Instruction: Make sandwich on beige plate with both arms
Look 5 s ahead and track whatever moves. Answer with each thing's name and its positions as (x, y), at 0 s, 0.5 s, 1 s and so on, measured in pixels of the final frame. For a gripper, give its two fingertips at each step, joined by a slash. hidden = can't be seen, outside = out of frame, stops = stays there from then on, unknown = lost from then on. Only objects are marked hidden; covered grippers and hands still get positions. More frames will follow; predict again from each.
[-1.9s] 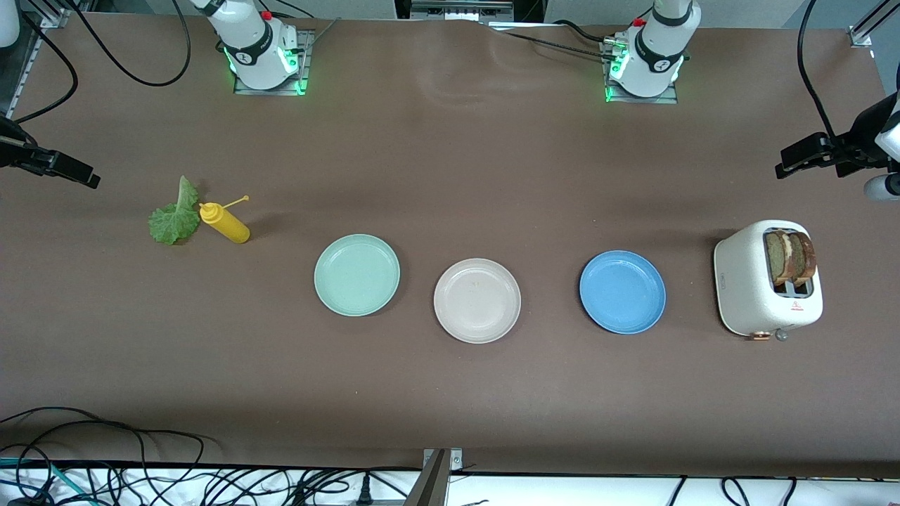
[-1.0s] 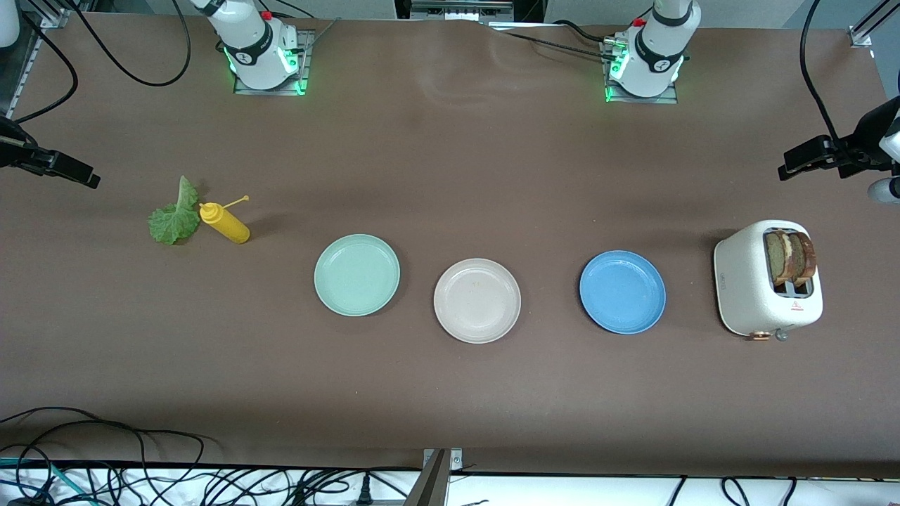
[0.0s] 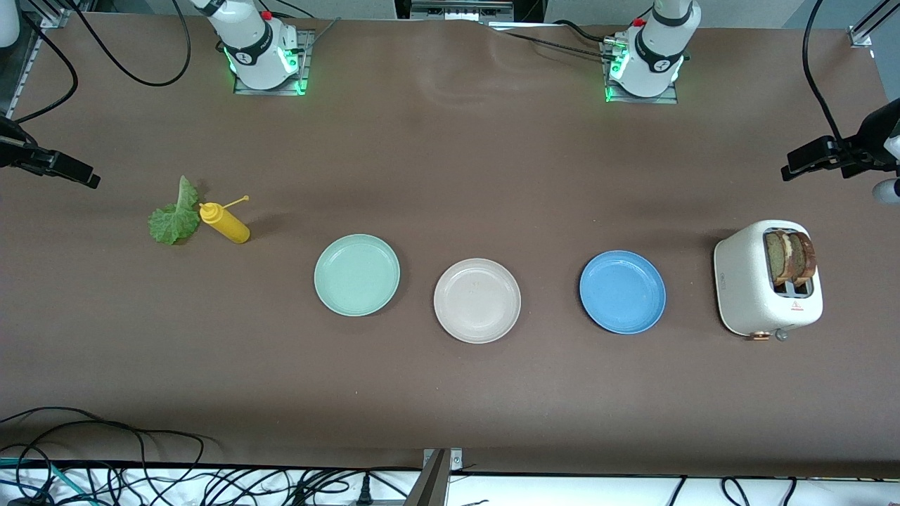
robot's left gripper: (785, 175)/(841, 172) (785, 175)/(841, 172) (785, 175)/(841, 173) (777, 196)/(831, 192) (788, 227)/(838, 222) (771, 254)/(817, 251) (765, 262)/(810, 260) (764, 262)/(806, 260) (763, 261)/(794, 259) (773, 259)/(788, 258) (781, 254)/(784, 253)

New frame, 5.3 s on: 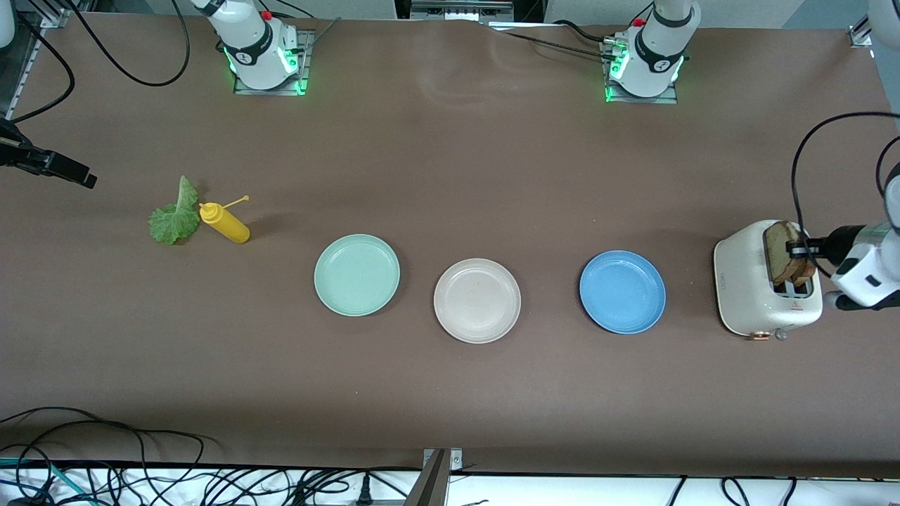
toasted bread slice: (782, 252) (802, 226) (771, 226) (713, 231) (600, 245) (488, 259) (467, 271) (458, 280) (456, 283) (460, 287) (465, 291)
robot's left gripper: (790, 245)/(794, 245) (819, 219)/(823, 219) (809, 214)/(814, 214) (729, 227)/(733, 227) (588, 249)/(591, 249) (501, 252)/(504, 252) (474, 265)/(476, 265) (473, 273)/(475, 272) (473, 276)/(476, 276) (480, 281)/(482, 280) (486, 284)/(488, 284)
robot's right gripper: (42, 170)/(91, 183) (42, 170)/(91, 183) (41, 170)/(91, 182) (42, 170)/(91, 182) (41, 170)/(90, 182) (40, 170)/(90, 183) (40, 170)/(89, 183) (40, 171)/(89, 182) (67, 184)/(113, 195) (114, 210)/(155, 219) (145, 199)/(181, 208)

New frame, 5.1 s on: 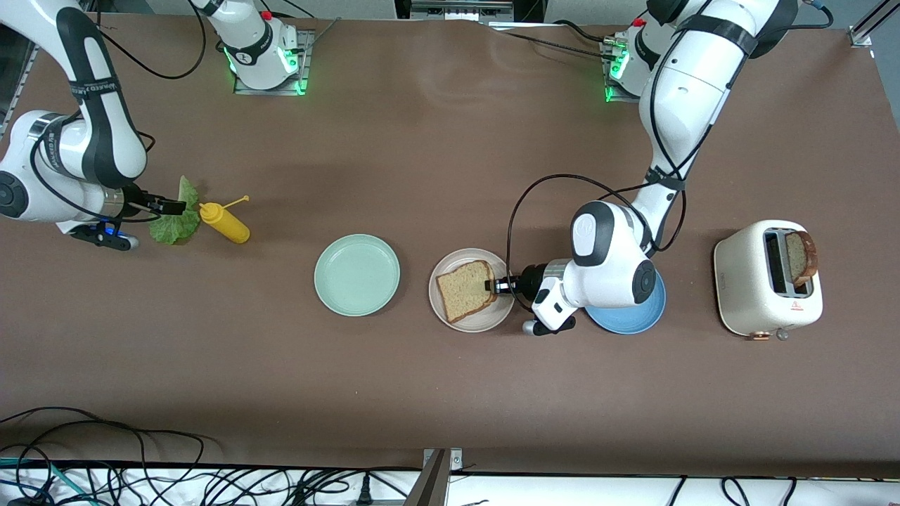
green lettuce leaf: (176, 216) (176, 216) (172, 216) (169, 218) (153, 221) (155, 230) (214, 252) (272, 274) (353, 291) (424, 298) (462, 287)
robot's left gripper: (486, 284)/(488, 284) (485, 285)/(490, 284) (487, 294)/(512, 291) (512, 320)/(540, 315) (614, 305)/(638, 298) (696, 230)/(743, 233) (759, 169)/(816, 167) (773, 163)/(831, 159) (769, 156)/(826, 152) (792, 153)/(848, 146) (797, 151)/(855, 144)
robot's right gripper: (145, 196)/(181, 206) (154, 197)/(188, 207) (163, 195)/(191, 204) (176, 199)/(181, 201) (163, 202)/(165, 203) (126, 201)/(129, 202) (164, 219)/(167, 219) (244, 246)/(247, 245) (355, 265)/(358, 264) (422, 278)/(424, 277) (446, 270)/(448, 268)

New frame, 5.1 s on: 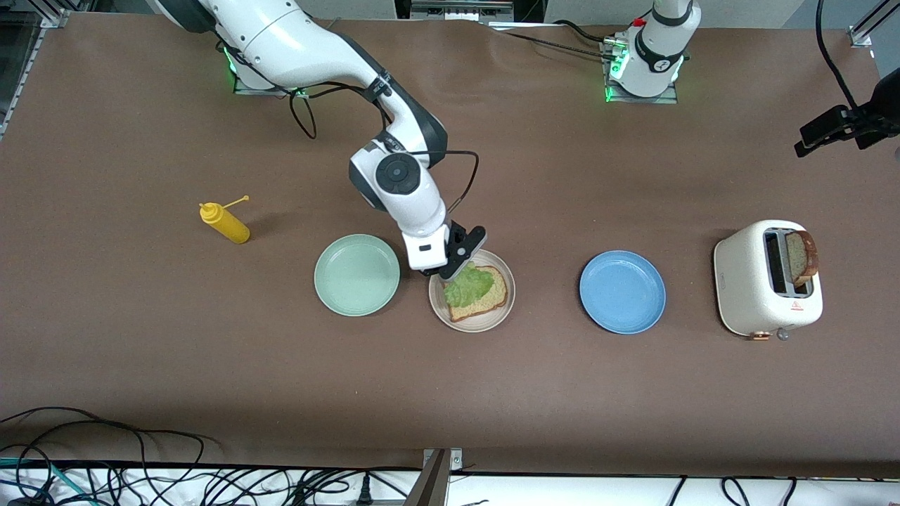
green lettuce leaf: (467, 285) (473, 291) (475, 296) (474, 303) stops
robot's right gripper: (448, 269)/(450, 267) (449, 280)/(451, 278) (451, 290)/(453, 286) (447, 299)/(458, 274) (425, 306)/(446, 273) (300, 287)/(342, 260) (174, 261)/(231, 247) (89, 249)/(144, 231) (75, 241)/(119, 220) (116, 245)/(139, 217) (155, 242)/(170, 208)

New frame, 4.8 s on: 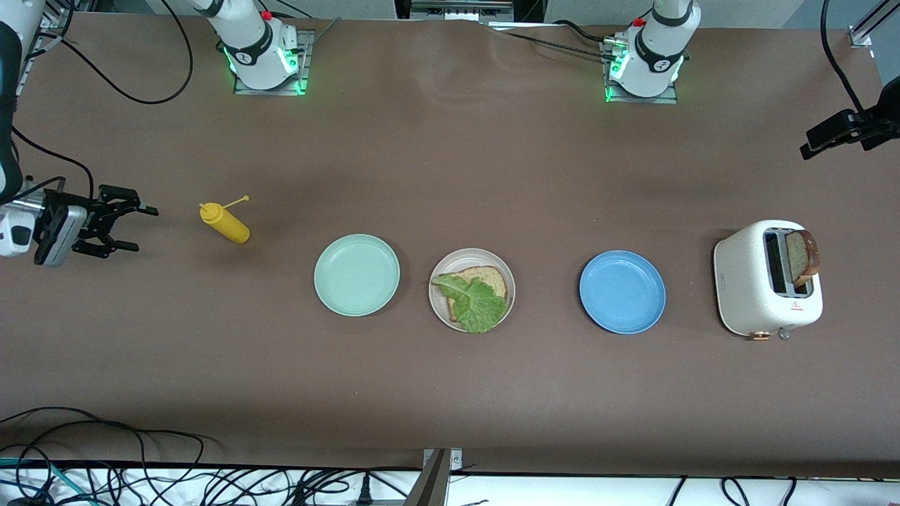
yellow mustard bottle: (225, 222) (225, 222) (225, 222) (225, 222) (225, 222) (225, 222) (225, 228) (233, 244) (261, 247) (288, 250) (316, 253)
robot's right gripper: (139, 246)/(158, 213) (164, 239)/(178, 203) (191, 238)/(207, 204) (203, 239)/(218, 206) (219, 241)/(231, 208) (230, 240)/(240, 211) (235, 237)/(239, 227) (240, 255)/(241, 253) (257, 271)/(258, 268) (284, 280)/(284, 277) (326, 271)/(327, 268)

